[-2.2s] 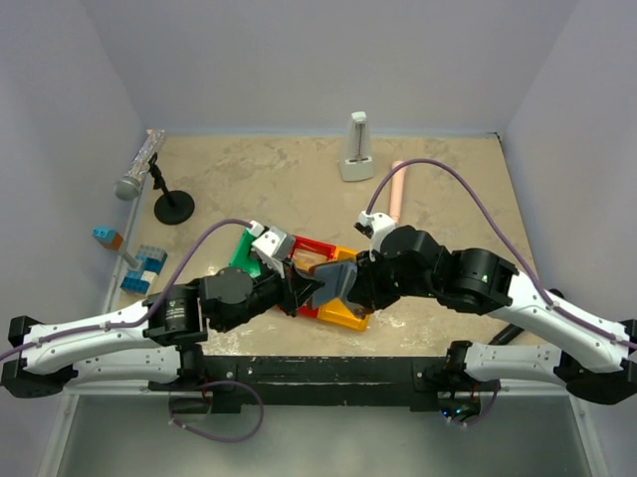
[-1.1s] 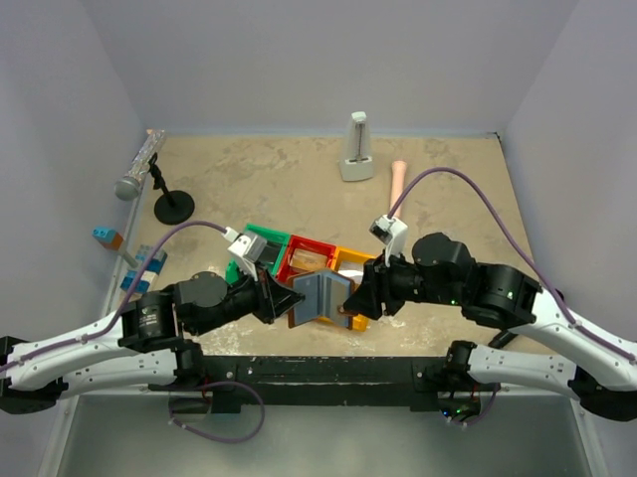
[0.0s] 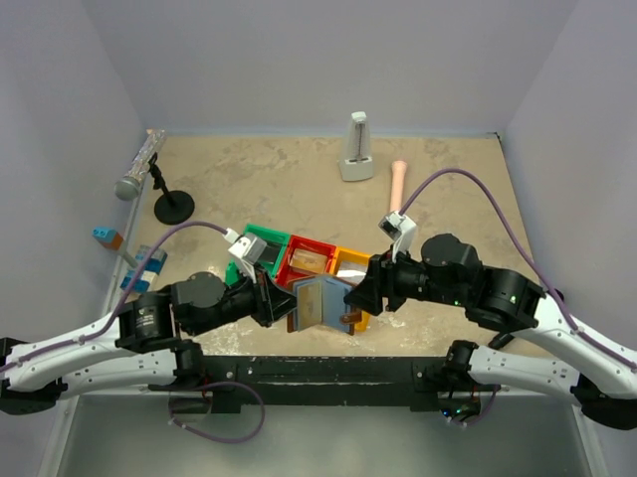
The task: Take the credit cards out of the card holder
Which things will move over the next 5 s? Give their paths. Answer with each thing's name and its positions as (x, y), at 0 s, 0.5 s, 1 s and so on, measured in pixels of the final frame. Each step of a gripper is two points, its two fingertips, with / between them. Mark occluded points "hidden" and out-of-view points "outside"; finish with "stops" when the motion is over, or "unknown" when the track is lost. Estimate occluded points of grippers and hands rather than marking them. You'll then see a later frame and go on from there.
brown card holder with blue sleeves: (322, 303) (324, 303) (326, 305) (342, 302) (368, 304) (365, 332) (349, 344) stops
gold credit card: (310, 304) (312, 303) (312, 304) (328, 300) (354, 300) (353, 329) (338, 341) stops
robot's left gripper: (304, 300)/(304, 300) (305, 299)/(305, 299) (308, 299)/(308, 299) (301, 294)/(308, 297) (282, 282)/(300, 289) (287, 295)/(304, 302) (308, 314)/(322, 322) (310, 324)/(324, 332) (300, 297)/(324, 307) (316, 287)/(339, 300) (316, 281)/(331, 288)
robot's right gripper: (347, 298)/(359, 289) (342, 298)/(356, 288) (334, 303)/(341, 297) (346, 300)/(347, 299) (385, 295)/(387, 295) (378, 335)/(379, 334) (360, 341)/(361, 341) (356, 342)/(357, 342) (360, 342)/(361, 342) stops

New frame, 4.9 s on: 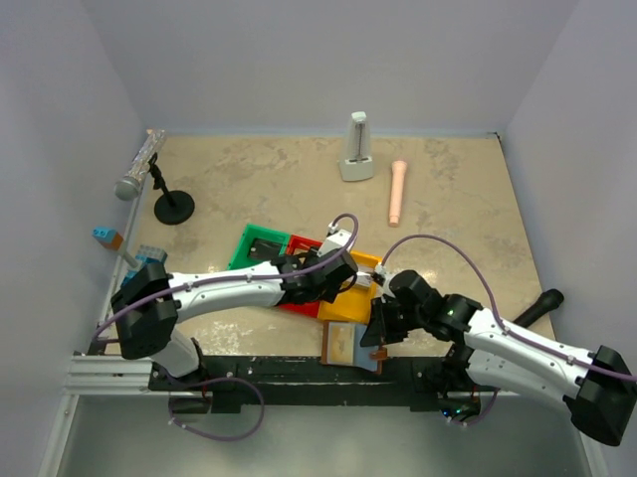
brown card holder with blue sleeves: (352, 346) (353, 347) (356, 349) (359, 350) (359, 349) (339, 331) (324, 325) stops
gold credit card: (340, 344) (342, 345) (344, 347) (348, 348) (348, 347) (328, 329) (314, 323) stops
joined green, red and yellow bins: (304, 276) (320, 267) (338, 253) (345, 238) stops
robot's left gripper: (315, 280)/(331, 288) (335, 281)/(341, 284) (353, 264)/(360, 267) (362, 248)/(368, 250) (360, 226)/(383, 233) (304, 290)/(311, 292) (312, 311)/(317, 313) (313, 319)/(317, 320) (309, 319)/(313, 320) (307, 319)/(310, 319) (304, 321)/(306, 321)
robot's right gripper: (363, 343)/(364, 343) (364, 344)/(365, 344) (367, 346)/(368, 345) (370, 347)/(371, 347) (370, 346)/(372, 346) (350, 328)/(351, 328) (331, 322)/(332, 321) (328, 322)/(329, 322) (337, 314)/(350, 312) (328, 325)/(328, 325) (336, 337)/(337, 337)

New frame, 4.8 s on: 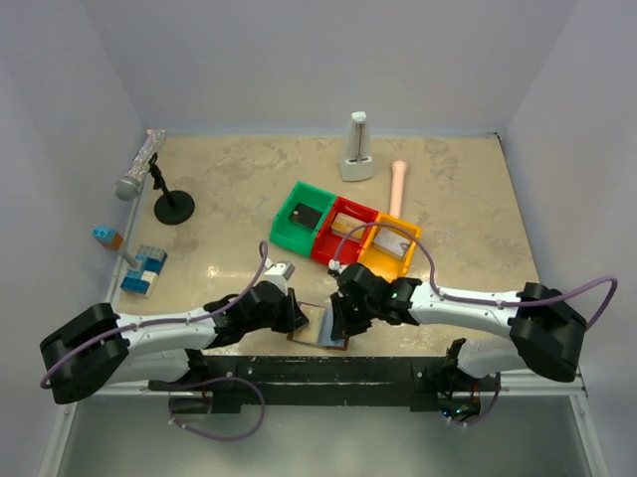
robot's left gripper: (305, 320)/(308, 320) (300, 323)/(303, 323) (294, 321)/(296, 321) (290, 320)/(293, 320) (290, 321)/(293, 321) (290, 319)/(293, 319) (292, 317)/(295, 318) (298, 317)/(301, 317) (298, 323)/(300, 323) stops
robot's right gripper: (332, 337)/(333, 337) (333, 331)/(334, 331) (345, 317)/(346, 317) (315, 316)/(331, 310) (307, 326)/(322, 324) (309, 327)/(321, 327) (309, 327)/(321, 327) (310, 327)/(323, 327) (311, 326)/(324, 327) (313, 325)/(326, 327) (316, 324)/(327, 326)

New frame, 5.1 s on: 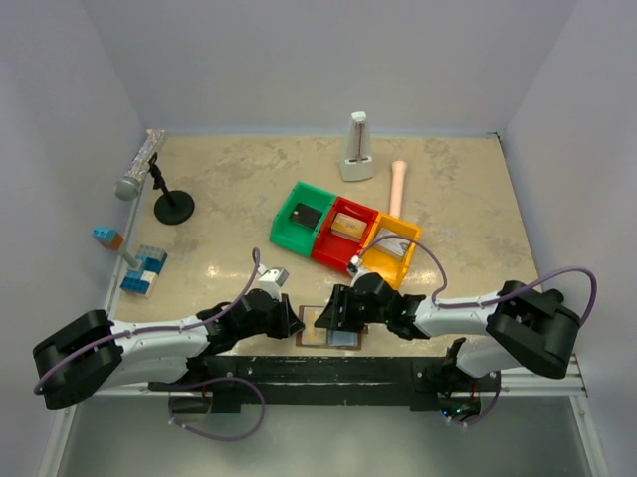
gold credit card: (316, 326) (317, 326) (319, 325) (320, 324) (320, 324) (320, 324) (323, 323) (325, 322) (329, 321) stops
robot's right gripper: (316, 324)/(327, 326) (318, 322)/(330, 324) (318, 321)/(329, 323) (320, 321)/(328, 322) (315, 321)/(323, 322) (311, 324)/(318, 325) (314, 326)/(321, 326) (317, 324)/(324, 324) (323, 323)/(330, 323) (326, 320)/(331, 321) (328, 321)/(332, 322)

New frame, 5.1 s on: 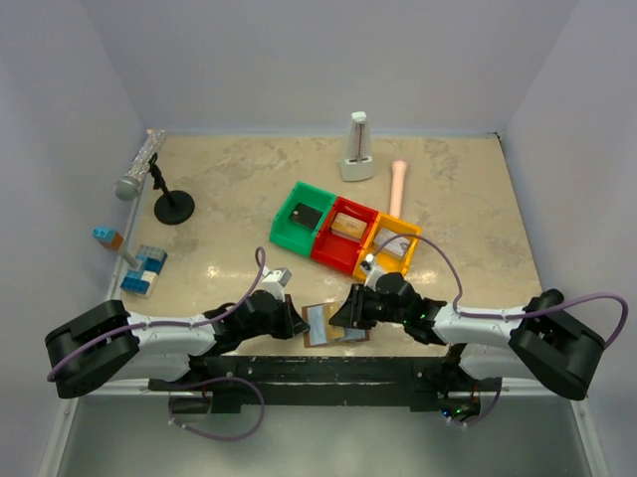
gold credit card: (334, 320) (338, 319) (348, 316) (349, 309) (338, 319) (338, 332) (339, 333) (341, 325) (344, 313) (340, 311) (336, 312)
robot's left gripper: (308, 327)/(308, 327) (308, 327)/(308, 327) (308, 327)/(308, 327) (307, 308)/(320, 311) (309, 289)/(318, 298) (325, 305)/(329, 318) (329, 318)/(330, 324) (330, 315)/(331, 324) (310, 297)/(318, 304) (320, 300)/(320, 308) (320, 302)/(320, 308)
robot's right gripper: (330, 322)/(333, 322) (337, 320)/(337, 320) (348, 317)/(348, 317) (352, 308)/(352, 308) (338, 324)/(338, 324) (340, 334)/(340, 334) (339, 335)/(339, 335) (341, 335)/(341, 335) (345, 314)/(345, 314) (342, 312)/(342, 312) (339, 313)/(339, 313)

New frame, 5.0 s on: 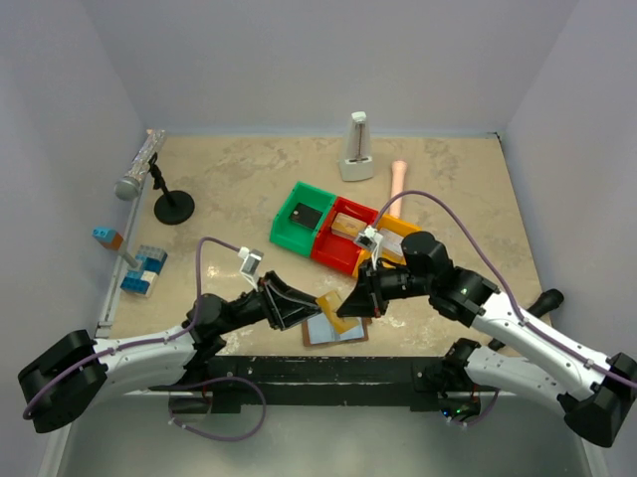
gold credit card: (336, 312) (336, 315) (337, 303) (342, 250) (346, 230) (347, 225) (348, 222) (350, 221) stops
robot's left gripper: (320, 302)/(320, 308) (323, 304)/(323, 305) (323, 303)/(323, 303) (329, 236)/(329, 236) (338, 224)/(338, 224) (343, 218)/(343, 218) (343, 215)/(343, 215) stops
robot's right gripper: (339, 313)/(339, 313) (338, 317)/(338, 317) (343, 319)/(349, 310) (374, 307)/(383, 298) (383, 317)/(394, 309) (388, 323)/(398, 316) (391, 326)/(401, 318) stops

